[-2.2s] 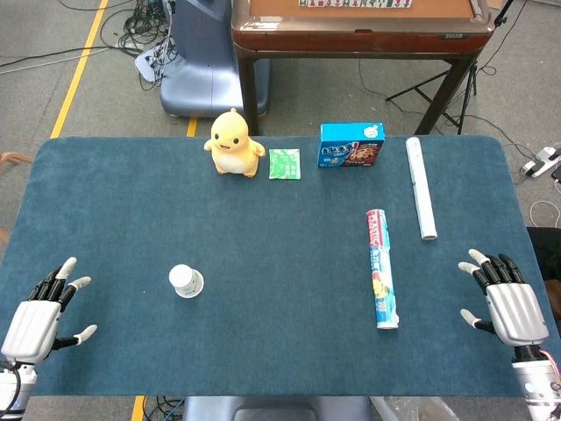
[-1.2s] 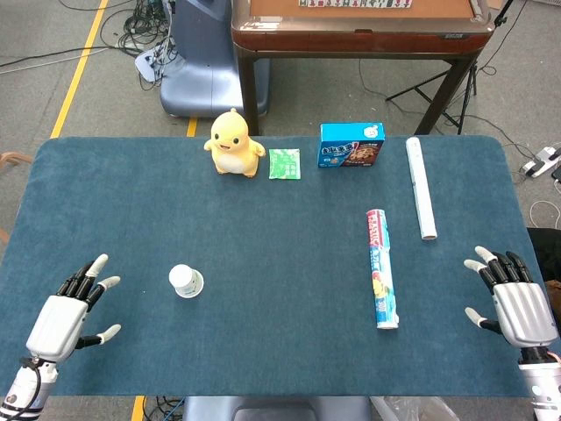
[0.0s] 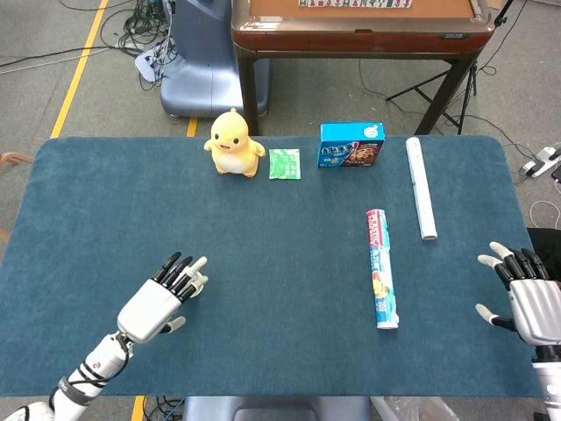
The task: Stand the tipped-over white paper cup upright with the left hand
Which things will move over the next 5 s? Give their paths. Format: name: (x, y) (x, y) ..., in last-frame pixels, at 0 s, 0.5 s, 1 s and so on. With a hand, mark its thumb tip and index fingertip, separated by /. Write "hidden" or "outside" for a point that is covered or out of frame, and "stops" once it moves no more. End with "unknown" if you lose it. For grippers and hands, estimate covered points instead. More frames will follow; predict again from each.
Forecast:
white paper cup: (186, 281) hidden (186, 281) (186, 281) (186, 281) (185, 281) (185, 281) (185, 278) (179, 267) stops
left hand: (184, 318)/(207, 278) (193, 310)/(219, 273) (190, 303)/(214, 268) (183, 296)/(205, 266) (180, 292)/(197, 266) (177, 289)/(192, 267) (177, 289)/(189, 264) (179, 287)/(186, 256) (181, 279)/(183, 246) (177, 281)/(181, 244) (176, 287)/(190, 241)

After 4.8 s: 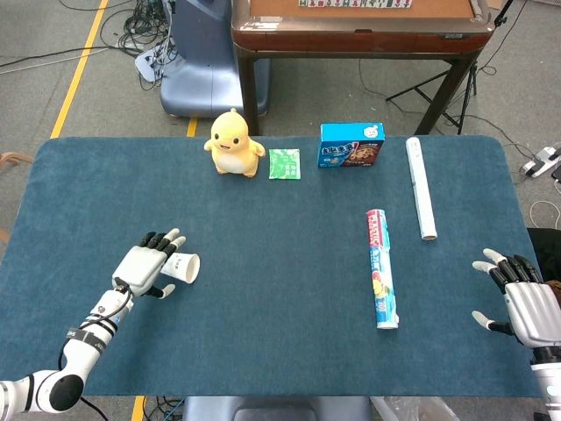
white paper cup: (179, 267) (179, 267) (179, 267) (179, 267) (179, 267) (179, 267) (180, 267) (186, 269) (194, 270) (201, 271) (203, 271)
left hand: (174, 286)/(185, 239) (181, 289)/(199, 245) (183, 288)/(203, 246) (185, 285)/(203, 249) (187, 283)/(201, 251) (185, 283)/(204, 245) (185, 281)/(195, 251) (189, 280)/(195, 250) (195, 279)/(197, 252) (195, 282)/(197, 250) (190, 285)/(189, 245)

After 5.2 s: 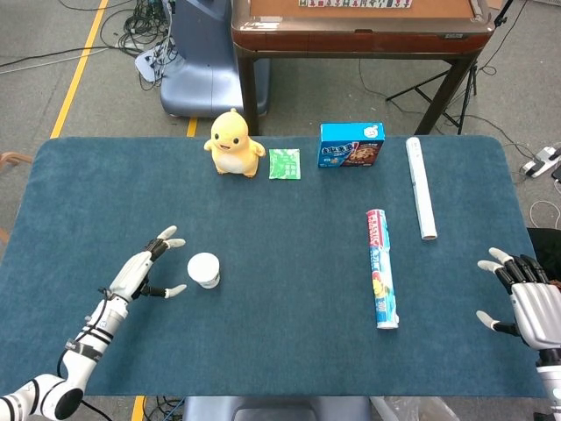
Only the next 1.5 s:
left hand: (186, 286)/(184, 242) (155, 295)/(151, 248) (119, 318)/(115, 272) (103, 333)/(100, 292)
right hand: (478, 312)/(479, 263) (479, 312)/(479, 263) (489, 309)/(491, 261) (497, 307)/(500, 260)

